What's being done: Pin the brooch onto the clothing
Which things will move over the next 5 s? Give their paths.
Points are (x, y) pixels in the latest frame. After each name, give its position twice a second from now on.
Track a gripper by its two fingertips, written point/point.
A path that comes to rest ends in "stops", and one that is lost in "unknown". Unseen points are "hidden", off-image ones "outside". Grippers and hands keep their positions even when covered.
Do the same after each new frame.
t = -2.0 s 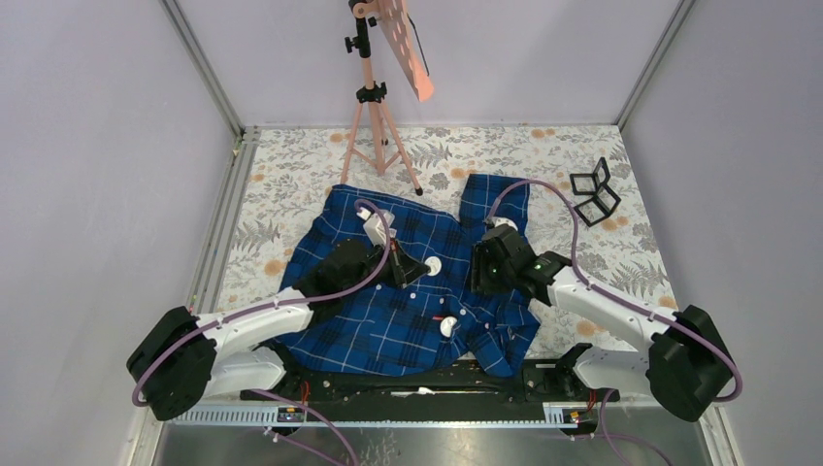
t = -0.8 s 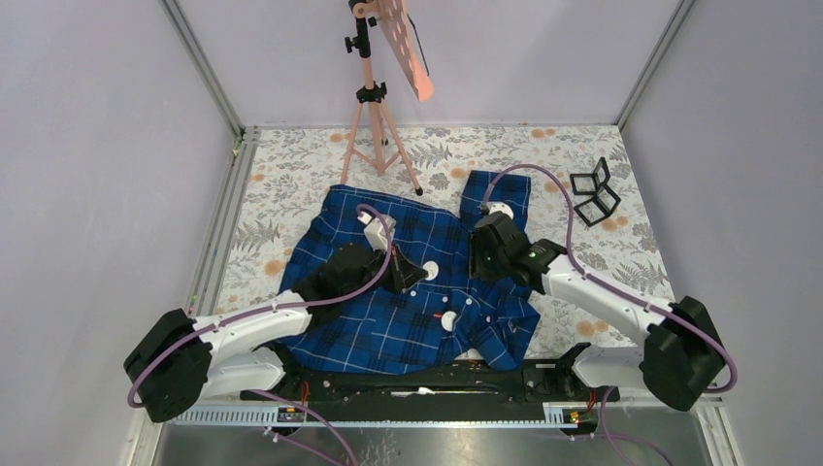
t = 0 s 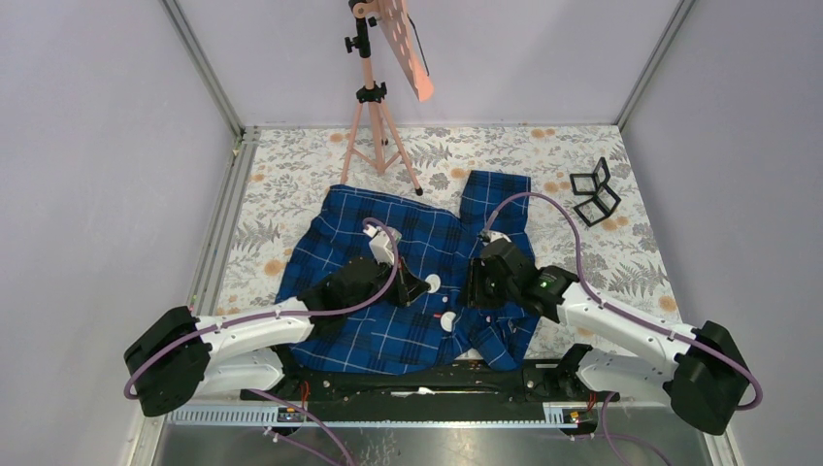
round white and silver-blue brooch: (432, 283) (433, 286) (436, 294) (437, 297) (439, 296) (442, 295) (439, 297) (440, 298) (439, 300) (437, 300) (443, 295)
robot's left gripper: (430, 285)/(430, 285) (431, 288)/(431, 288) (432, 298)/(432, 298) (437, 299)/(437, 299) stops
robot's right gripper: (457, 301)/(468, 302) (456, 305)/(461, 305) (456, 302)/(456, 302) (452, 299)/(452, 299) (452, 299)/(452, 299) (449, 303)/(449, 303) (452, 298)/(452, 298) stops

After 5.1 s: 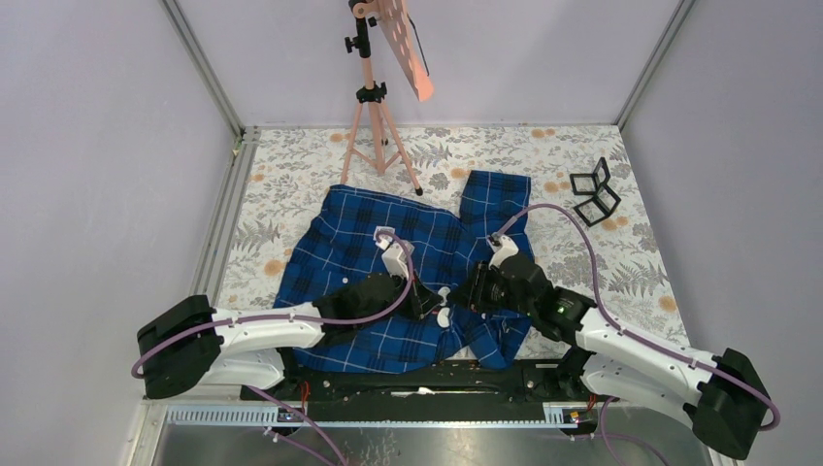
round white and orange brooch: (444, 317) (446, 317) (446, 317) (449, 321) (449, 324) (448, 327) (444, 333) stops
robot's right gripper: (448, 296)/(454, 297) (453, 300)/(465, 300) (463, 292)/(483, 290) (456, 297)/(467, 293) (454, 300)/(458, 297) (452, 305)/(454, 304) (449, 313)/(451, 313) (447, 315)/(449, 316) (445, 314)/(447, 315) stops

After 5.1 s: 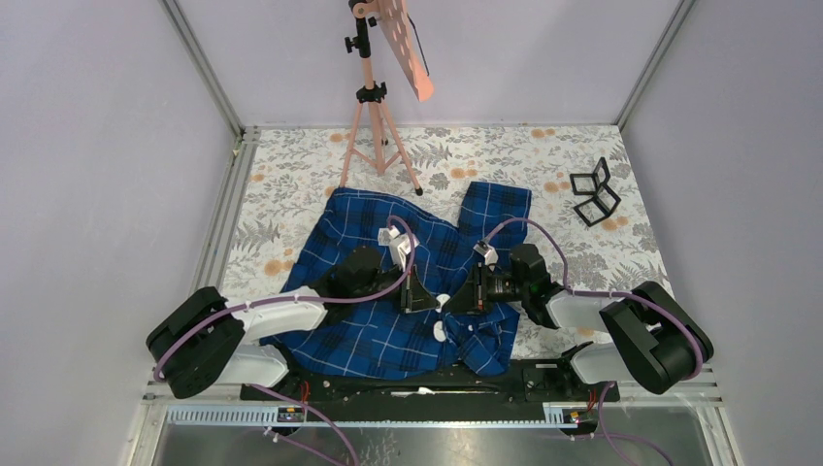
round white and silver-blue brooch: (442, 301) (442, 299) (446, 297) (444, 300) (444, 300) (448, 305) hidden hidden hidden (473, 304) (473, 305)
round white and orange brooch: (440, 331) (441, 327) (445, 326) (444, 328) (444, 328) (449, 331) hidden hidden hidden (476, 321) (477, 323)
robot's left gripper: (442, 306)/(442, 306) (441, 302)/(441, 302) (446, 299)/(446, 299) (417, 276)/(440, 283) (336, 252)/(366, 240) (343, 250)/(356, 243) (341, 243)/(341, 243) (351, 239)/(374, 231) (361, 269)/(384, 266) (365, 279)/(373, 278) (358, 272)/(383, 271)
robot's right gripper: (444, 308)/(445, 310) (444, 305)/(446, 306) (455, 294)/(462, 295) (479, 276)/(506, 280) (498, 279)/(526, 291) (502, 285)/(503, 286) (520, 254)/(521, 254) (518, 247)/(542, 259) (506, 291)/(529, 303) (520, 297)/(521, 298) (511, 295)/(537, 306)

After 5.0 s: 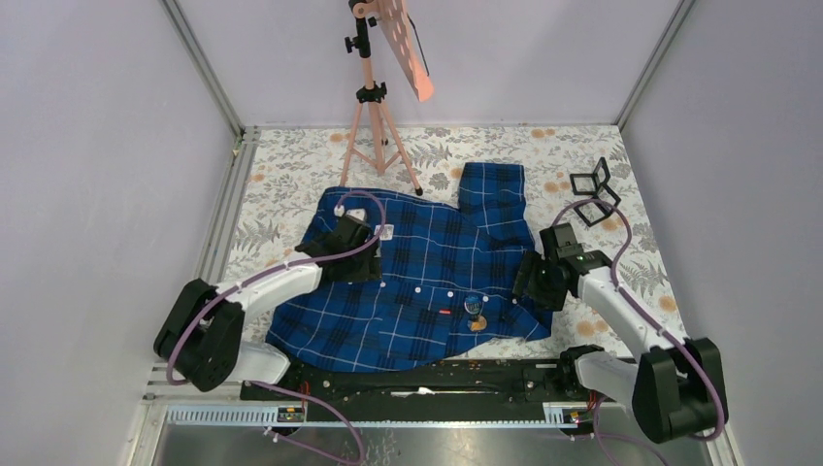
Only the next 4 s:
blue plaid shirt: (411, 274) (411, 274) (410, 269) (406, 257) (406, 257) (405, 257) (411, 266) stops
round white and silver-blue brooch: (473, 305) (473, 305) (472, 296) (472, 278) (472, 278) (472, 278) (478, 291) stops
round white and orange brooch: (477, 323) (477, 323) (478, 314) (480, 296) (480, 296) (480, 296) (488, 309) stops
robot's left gripper: (357, 275)/(380, 274) (389, 261)/(420, 264) (387, 261)/(415, 257) (381, 252)/(409, 249) (397, 248)/(426, 252) (393, 260)/(422, 264) (384, 258)/(414, 261) (329, 243)/(362, 234) (253, 213)/(294, 203)
robot's right gripper: (511, 297)/(536, 307) (508, 310)/(534, 324) (513, 300)/(515, 302) (512, 283)/(539, 294) (499, 305)/(524, 318) (494, 306)/(496, 307) (501, 323)/(508, 327) (502, 273)/(534, 286) (547, 238)/(584, 248)

